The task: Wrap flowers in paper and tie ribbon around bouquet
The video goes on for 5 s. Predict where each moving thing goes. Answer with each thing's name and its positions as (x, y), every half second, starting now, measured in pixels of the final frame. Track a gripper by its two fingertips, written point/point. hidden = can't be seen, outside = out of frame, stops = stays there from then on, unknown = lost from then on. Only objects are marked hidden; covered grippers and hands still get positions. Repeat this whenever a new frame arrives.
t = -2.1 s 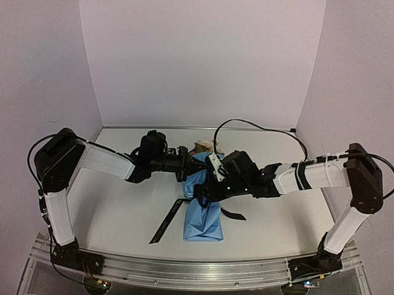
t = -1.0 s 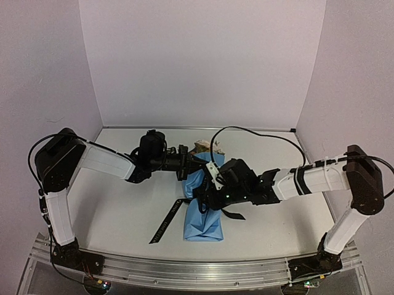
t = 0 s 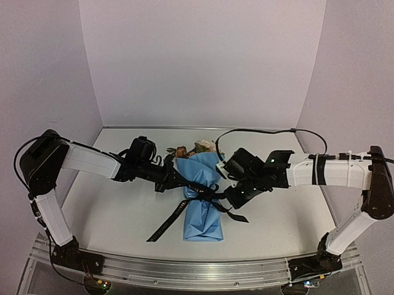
left gripper: (190, 183)/(188, 184) (174, 187)/(174, 190) (166, 190)/(165, 193) (167, 187)/(166, 190) (169, 185)/(168, 188) (169, 185)/(169, 187) (169, 185)/(169, 187) (169, 185)/(169, 187) (170, 184)/(169, 186) (172, 183)/(170, 188) (174, 182)/(170, 188)
right gripper: (223, 195)/(224, 197) (224, 194)/(225, 197) (226, 195)/(228, 198) (226, 193)/(231, 198) (223, 196)/(227, 203) (218, 200)/(221, 209) (217, 198)/(221, 208) (220, 199)/(223, 205) (217, 198)/(221, 205) (219, 199)/(223, 204) (224, 201)/(227, 205)

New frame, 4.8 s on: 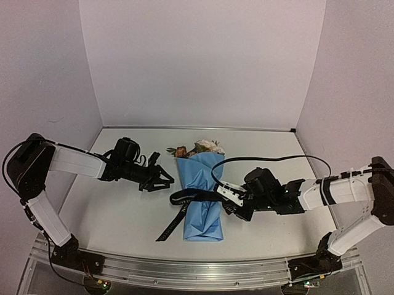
flower bouquet in blue paper: (201, 189) (205, 189) (205, 189) (205, 189) (208, 191) (213, 193) stops
black printed ribbon: (193, 204) (199, 206) (198, 206) (198, 206) (202, 208) (208, 210) (209, 210) (207, 208) stops
left gripper: (174, 181)/(170, 187) (175, 185)/(170, 191) (180, 189)/(174, 194) (184, 193)/(178, 198) (188, 196)/(182, 199) (192, 199)/(186, 202) (195, 206)/(190, 209) (188, 202)/(185, 205) (182, 199)/(180, 201) (183, 193)/(181, 196) (186, 187)/(184, 189)
right gripper: (222, 200)/(225, 205) (227, 202)/(230, 206) (225, 201)/(228, 206) (223, 201)/(227, 206) (229, 203)/(232, 207) (236, 206)/(238, 209) (236, 207)/(238, 211) (236, 206)/(238, 210) (236, 205)/(238, 209) (231, 204)/(233, 208) (224, 203)/(227, 207)

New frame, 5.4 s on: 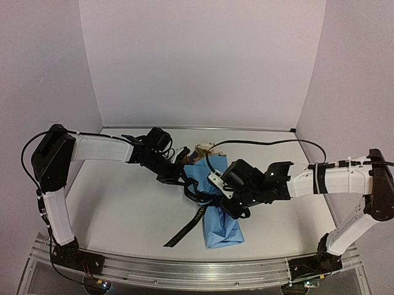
right gripper: (220, 203)/(222, 207) (232, 196)/(235, 200) (239, 200)/(243, 203) (241, 210)/(244, 213) (241, 220)/(245, 224) (232, 211)/(236, 219) (237, 203)/(240, 209) (238, 199)/(240, 203) (229, 201)/(232, 207) (236, 202)/(240, 208) (237, 202)/(241, 208)

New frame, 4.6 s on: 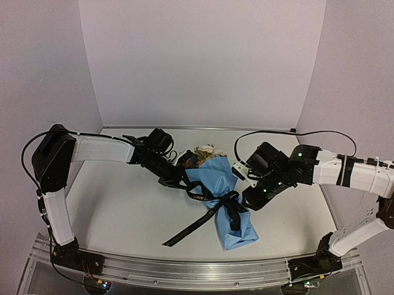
flower bouquet in blue paper: (219, 195) (219, 195) (219, 195) (219, 195) (219, 195) (219, 195) (219, 195) (219, 195) (220, 194) (202, 194) (198, 194)
black printed ribbon: (210, 210) (210, 210) (210, 210) (212, 210) (213, 210) (213, 210) (214, 210) (214, 210) (214, 210) (191, 209) (187, 209)
left gripper: (190, 186)/(188, 188) (191, 185)/(190, 187) (192, 184)/(191, 186) (200, 186)/(198, 188) (199, 188)/(193, 193) (199, 192)/(193, 201) (201, 196)/(197, 206) (210, 202)/(205, 209) (201, 194)/(199, 197) (177, 185)/(175, 187) (175, 183)/(173, 185)
right gripper: (242, 202)/(246, 206) (235, 202)/(239, 208) (235, 200)/(237, 203) (245, 198)/(247, 200) (255, 199)/(256, 201) (257, 202)/(258, 204) (257, 204)/(258, 206) (256, 205)/(257, 206) (255, 206)/(257, 208) (216, 204)/(217, 207) (222, 201)/(223, 203)

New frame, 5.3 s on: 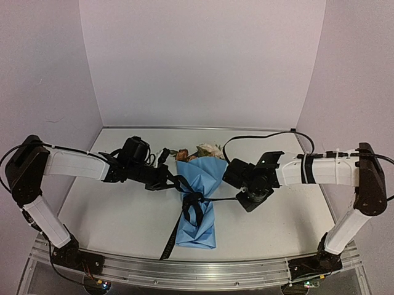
flower bouquet in blue paper: (198, 194) (198, 194) (198, 194) (197, 194) (197, 194) (197, 194) (197, 194) (197, 194) (197, 194) (198, 194) (207, 195)
left gripper: (179, 183)/(177, 186) (181, 189)/(179, 191) (182, 192)/(180, 194) (180, 194)/(179, 196) (180, 193)/(178, 195) (180, 192)/(178, 195) (181, 194)/(179, 197) (180, 197)/(178, 200) (179, 197)/(177, 200) (176, 198)/(174, 200) (167, 199)/(166, 202)
right gripper: (236, 198)/(237, 200) (226, 196)/(231, 204) (195, 207)/(201, 214) (185, 208)/(191, 215) (191, 203)/(196, 210) (192, 203)/(197, 210) (184, 209)/(189, 215) (188, 211)/(191, 215) (203, 205)/(205, 209) (219, 204)/(221, 206) (228, 206)/(229, 208)

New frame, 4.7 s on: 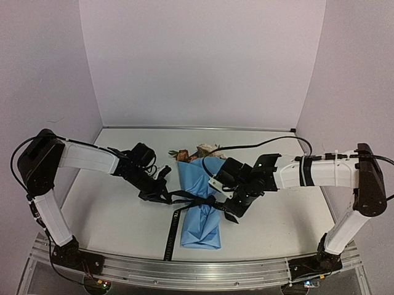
flower bouquet in blue paper: (201, 194) (210, 195) (207, 193) (203, 191) (204, 191) (206, 192) (206, 192) (206, 192) (207, 194) stops
black printed ribbon: (196, 212) (195, 212) (190, 210) (188, 207) (191, 208) (193, 209) (193, 208) (193, 208) (195, 211) stops
left gripper: (172, 200)/(170, 203) (165, 199)/(164, 201) (155, 192)/(155, 195) (149, 184)/(148, 186) (151, 184)/(150, 187) (154, 186)/(153, 189) (154, 185)/(153, 187) (155, 184)/(152, 187) (172, 171)/(166, 175) (194, 183)/(188, 186) (207, 197)/(201, 201)
right gripper: (222, 206)/(224, 208) (231, 206)/(232, 208) (233, 208)/(234, 211) (233, 209)/(234, 211) (236, 209)/(237, 212) (225, 198)/(228, 202) (215, 191)/(218, 196) (211, 194)/(214, 198) (213, 197)/(215, 200) (215, 199)/(217, 202) (218, 200)/(219, 203)

